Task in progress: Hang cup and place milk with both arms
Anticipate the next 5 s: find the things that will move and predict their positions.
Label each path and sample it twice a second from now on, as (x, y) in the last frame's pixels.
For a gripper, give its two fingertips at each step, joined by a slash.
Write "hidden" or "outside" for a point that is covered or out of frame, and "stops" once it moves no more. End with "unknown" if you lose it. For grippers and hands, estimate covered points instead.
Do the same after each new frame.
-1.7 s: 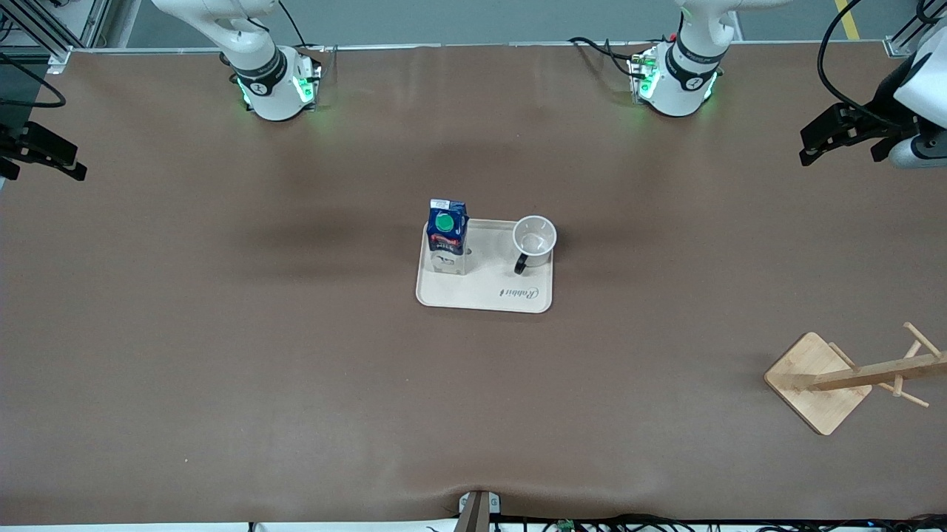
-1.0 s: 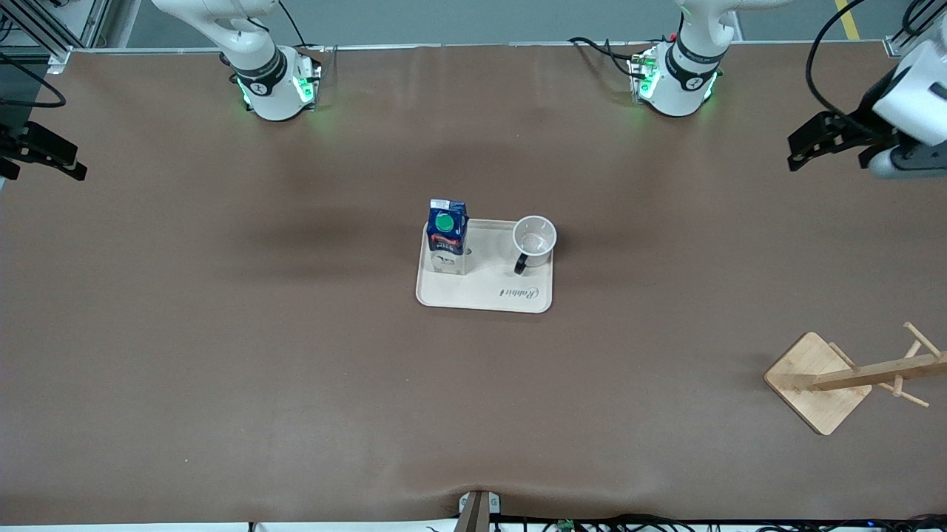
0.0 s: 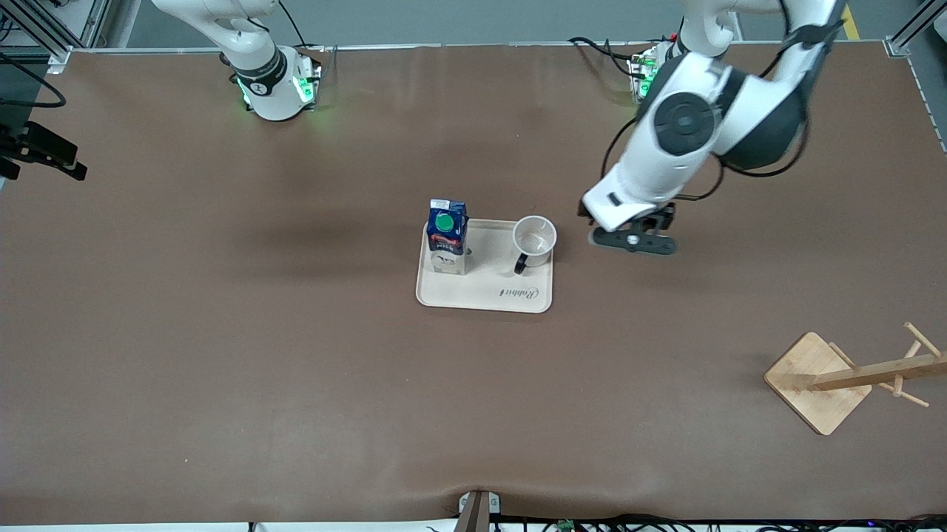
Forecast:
white smiley mug: (533, 241) (533, 241) (533, 241) (533, 241) (533, 245) (549, 252) (655, 264) (761, 277) (834, 274) (865, 280) (874, 289)
robot's left gripper: (594, 220)/(641, 228) (559, 234)/(597, 241) (539, 238)/(571, 245) (541, 246)/(563, 253) (542, 247)/(545, 248) (552, 254)/(554, 254) (664, 270)/(668, 270) (802, 284)/(806, 285) (869, 276)/(873, 277) (904, 285)/(908, 287) (910, 299)/(914, 301)
robot's right gripper: (20, 174)/(82, 175) (20, 174)/(82, 175) (19, 175)/(82, 176) (22, 179)/(84, 180) (37, 203)/(96, 204) (130, 230)/(177, 228) (273, 206)/(321, 214) (383, 211)/(429, 220) (416, 214)/(460, 221) (434, 220)/(476, 226) (439, 226)/(470, 230)

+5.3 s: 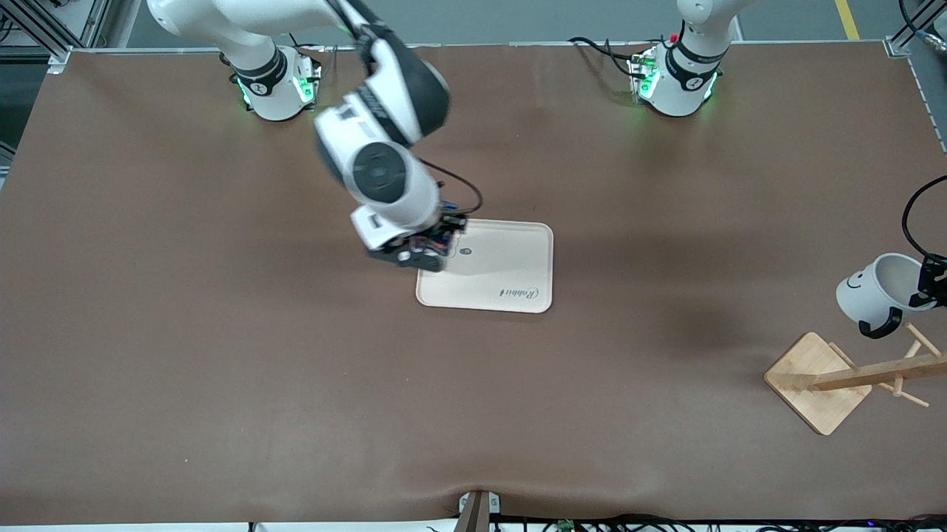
blue and white milk carton: (436, 233) (326, 241) (210, 233) (189, 233) (202, 231) (202, 229) stops
white smiley mug: (879, 291) (886, 301) (891, 304) (897, 303) (892, 305) (891, 306) (897, 307) (888, 338) (885, 345) (884, 348) (889, 335)
robot's left gripper: (913, 302)/(918, 304) (920, 312)/(924, 314) (925, 315)/(929, 317) (933, 313)/(937, 315) (925, 316)/(929, 318) (924, 316)/(928, 318) (928, 318)/(932, 321) (911, 310)/outside (900, 283)/outside (838, 254)/(897, 262) (806, 243)/(865, 248)
robot's right gripper: (422, 221)/(455, 228) (302, 227)/(334, 240) (179, 223)/(211, 231) (145, 223)/(171, 227) (174, 220)/(198, 222) (169, 219)/(199, 221) (143, 215)/(179, 216) (78, 219)/(122, 217) outside/(51, 203) (4, 175)/(70, 171) (17, 167)/(73, 170)

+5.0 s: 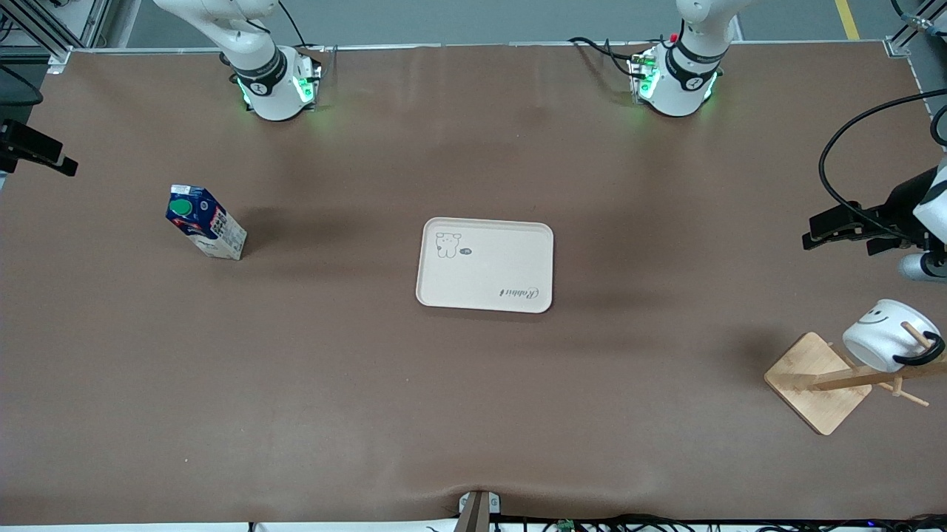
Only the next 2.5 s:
robot's left gripper: (806, 243)/(865, 248) (796, 232)/(858, 236) (784, 191)/(849, 191) (783, 159)/(849, 158) stops
robot's right gripper: (17, 167)/(73, 170) (34, 165)/(89, 169) (43, 162)/(100, 164) stops

